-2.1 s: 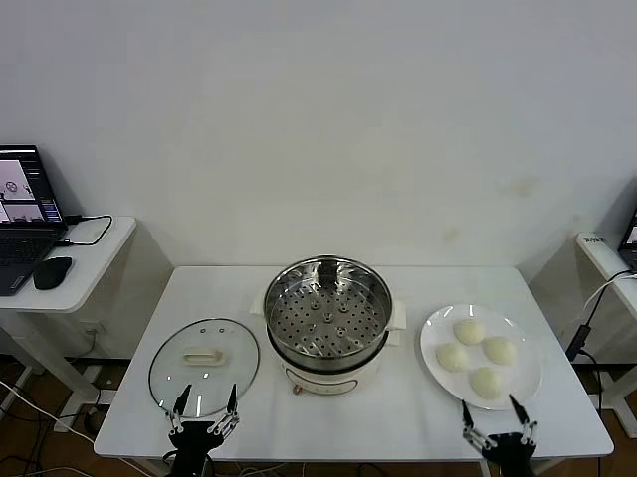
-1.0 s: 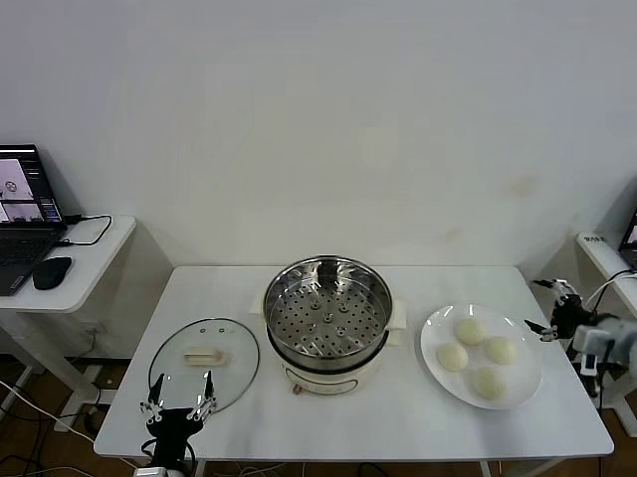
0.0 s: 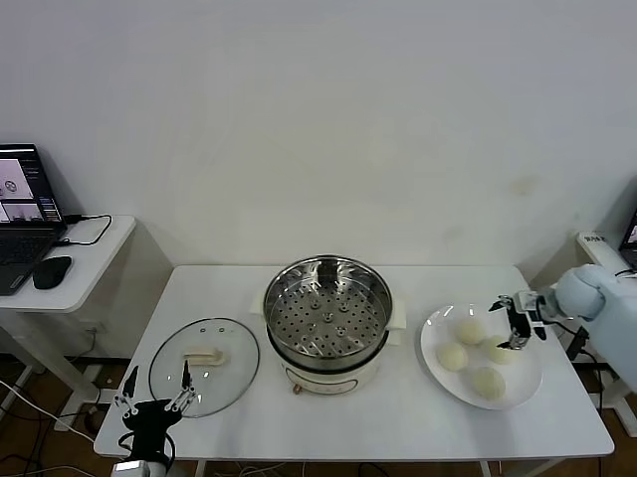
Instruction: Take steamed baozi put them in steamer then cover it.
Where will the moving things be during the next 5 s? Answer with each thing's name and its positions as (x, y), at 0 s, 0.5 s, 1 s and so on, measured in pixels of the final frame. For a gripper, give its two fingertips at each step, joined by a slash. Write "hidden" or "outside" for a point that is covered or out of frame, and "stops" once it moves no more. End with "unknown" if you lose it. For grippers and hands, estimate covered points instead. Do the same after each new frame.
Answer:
white baozi: (469, 331) (469, 331) (470, 330) (474, 326) (467, 319) (419, 306) (372, 294) (332, 283) (326, 282) stops
robot's left gripper: (135, 367)/(185, 362) (132, 365)/(182, 359) (131, 366)/(181, 360) (132, 365)/(182, 359) (134, 363)/(184, 358) (138, 359)/(188, 354) (129, 355)/(179, 349) (125, 355)/(175, 348) (123, 355)/(174, 347) (125, 351)/(176, 343) (129, 345)/(180, 339)
robot's right gripper: (486, 313)/(492, 347) (477, 317)/(483, 349) (473, 321)/(477, 345) (476, 323)/(480, 343) (479, 288)/(483, 309) (410, 230)/(417, 253) (337, 261)/(353, 280) (326, 279)/(345, 290) (317, 276)/(339, 286) (326, 254)/(354, 279) (420, 268)/(433, 308)

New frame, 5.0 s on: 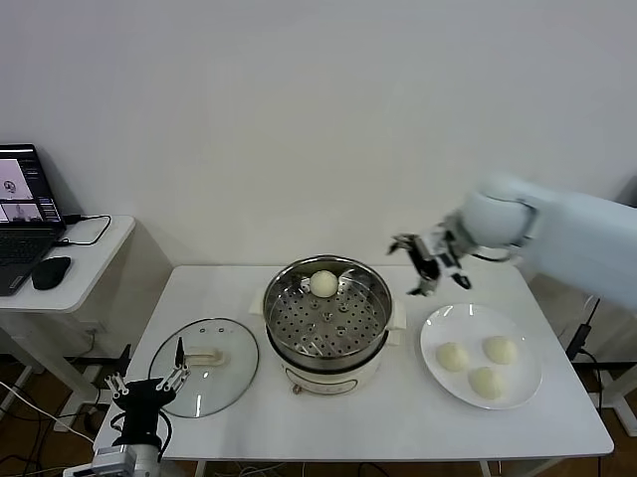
white baozi: (452, 357) (452, 357) (452, 357) (452, 357) (452, 356) (459, 339) (427, 265) (343, 272) (307, 297) (294, 307) (292, 309)
robot's left gripper: (129, 345)/(180, 339) (122, 344)/(174, 338) (120, 344)/(171, 337) (116, 347)/(167, 340) (118, 350)/(168, 343) (118, 346)/(169, 339) (123, 341)/(174, 334) (116, 341)/(167, 334) (114, 342)/(166, 335) (116, 344)/(167, 336) (121, 339)/(172, 332)
robot's right gripper: (420, 268)/(433, 308) (471, 320)/(481, 360) (469, 337)/(478, 374) (453, 340)/(460, 374) (451, 344)/(457, 370) (461, 316)/(466, 341) (406, 245)/(410, 275) (334, 264)/(335, 293) (307, 289)/(306, 317) (299, 293)/(296, 323) (324, 268)/(324, 304)

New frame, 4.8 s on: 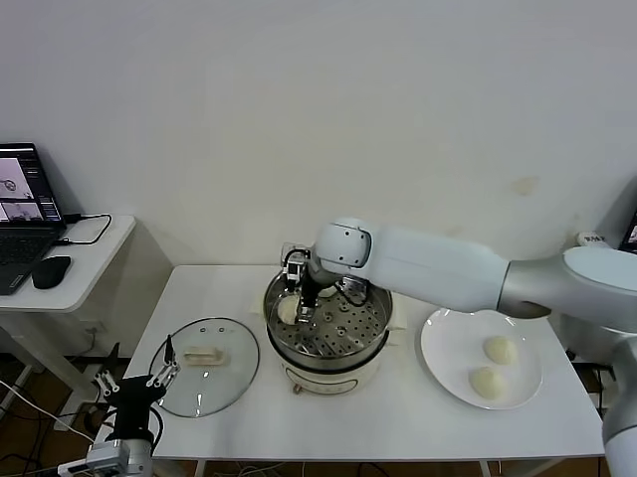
white baozi: (487, 383) (487, 383) (487, 383) (487, 383) (486, 382) (486, 381) (488, 366) (464, 287) (409, 303) (354, 319) (319, 335)
robot's left gripper: (117, 342)/(169, 335) (124, 340)/(175, 334) (126, 349)/(177, 343) (118, 353)/(170, 347) (114, 353)/(165, 347) (112, 352)/(164, 346) (112, 349)/(164, 343) (115, 347)/(167, 341) (111, 347)/(163, 340) (104, 350)/(157, 341) (105, 353)/(157, 344)
robot's right gripper: (304, 282)/(301, 317) (394, 266)/(400, 305) (490, 330)/(503, 372) (498, 363)/(513, 403) (490, 366)/(502, 404) (485, 369)/(493, 397) (485, 348)/(492, 373) (456, 264)/(459, 291) (364, 266)/(375, 294) (323, 312)/(344, 332) (308, 333)/(333, 347)

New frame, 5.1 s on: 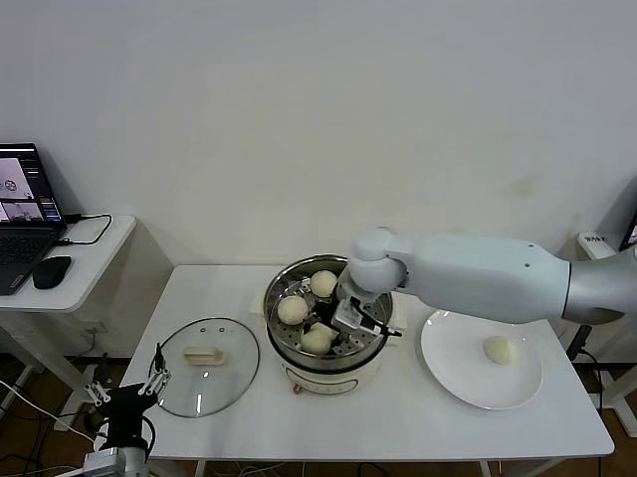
white baozi: (500, 350) (500, 350) (500, 350) (500, 350) (500, 350) (500, 350) (500, 348) (499, 325) (441, 272) (390, 285) (356, 304)
robot's left gripper: (105, 353)/(158, 344) (107, 347)/(160, 338) (117, 338)/(169, 332) (123, 344)/(174, 339) (113, 347)/(165, 341) (104, 349)/(156, 342) (102, 350)/(154, 343) (103, 346)/(155, 340) (111, 339)/(162, 333) stops
robot's right gripper: (306, 335)/(333, 350) (310, 309)/(345, 332) (415, 267)/(434, 305) (505, 301)/(517, 339) (516, 326)/(525, 362) (506, 334)/(513, 368) (504, 342)/(508, 361) (504, 320)/(507, 338) (447, 260)/(448, 280) (374, 273)/(375, 293) (363, 298)/(362, 318)

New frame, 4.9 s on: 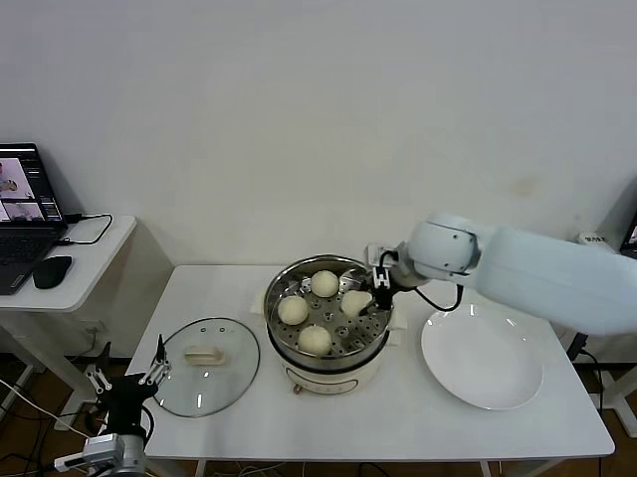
robot's left gripper: (108, 342)/(160, 335) (106, 343)/(158, 336) (107, 341)/(158, 334) (109, 346)/(160, 338) (121, 348)/(171, 344) (133, 335)/(172, 350) (178, 349)/(190, 373) (191, 338)/(196, 361) (198, 323)/(201, 346) (203, 317)/(207, 341) (205, 327)/(207, 340)
robot's right gripper: (363, 295)/(363, 315) (365, 300)/(364, 320) (366, 282)/(362, 318) (382, 253)/(365, 289) (430, 242)/(393, 264) (533, 313)/(487, 314) (573, 353)/(524, 345) (584, 374)/(535, 362) (583, 379)/(534, 367) (579, 382)/(530, 369) (574, 382)/(525, 370)

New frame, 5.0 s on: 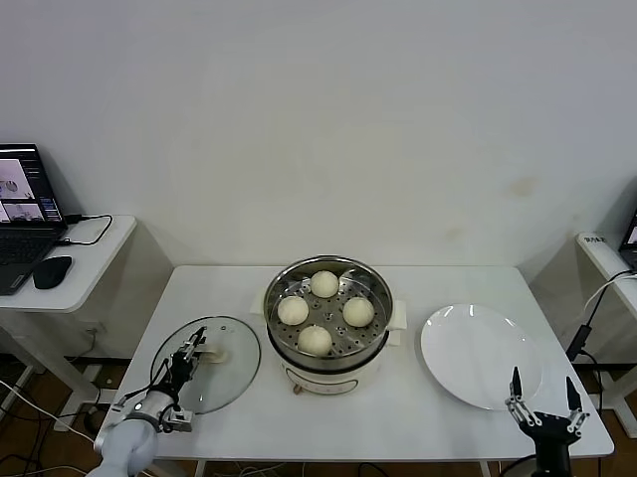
glass lid with cream handle: (205, 365) (192, 358) (183, 334) (192, 304) (263, 288) (317, 291) (327, 304) stops
robot's left gripper: (205, 327)/(207, 340) (198, 330)/(199, 332) (168, 303)/(169, 305) (179, 266)/(181, 269) (257, 248)/(257, 251) (313, 250)/(313, 252) (329, 262)/(329, 265) (330, 268)/(330, 271) (330, 268)/(330, 272) (327, 261)/(330, 281) (301, 272)/(320, 301)
robot's right gripper: (574, 382)/(525, 370) (572, 375)/(521, 365) (561, 368)/(509, 361) (548, 370)/(498, 364) (525, 367)/(475, 361) (515, 365)/(467, 360) (511, 366)/(463, 361) (510, 366)/(461, 363) stops

